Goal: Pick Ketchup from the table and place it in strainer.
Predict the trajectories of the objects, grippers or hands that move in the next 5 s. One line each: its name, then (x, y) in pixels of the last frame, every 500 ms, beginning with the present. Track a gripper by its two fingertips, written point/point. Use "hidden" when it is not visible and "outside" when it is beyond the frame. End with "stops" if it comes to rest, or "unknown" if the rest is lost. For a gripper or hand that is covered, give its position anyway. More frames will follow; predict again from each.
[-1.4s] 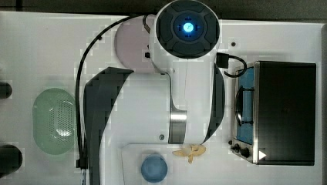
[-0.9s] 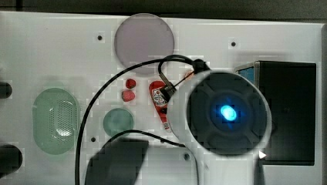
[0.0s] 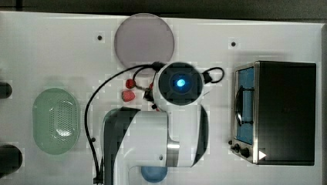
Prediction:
red ketchup bottle: (161, 102) (161, 102) (161, 102) (161, 102) (161, 102) (164, 100) (166, 94) (158, 86) (109, 97) (64, 108) (51, 112)
gripper: (184, 107)/(156, 99) (179, 101)/(153, 103) (176, 99)/(154, 103) (173, 106)/(153, 110) (169, 106)/(155, 109) (171, 105)/(157, 108) (182, 101)/(164, 104) (171, 95)/(151, 98) (120, 106)/(99, 107) (69, 114)/(50, 116) (53, 119)/(34, 118)

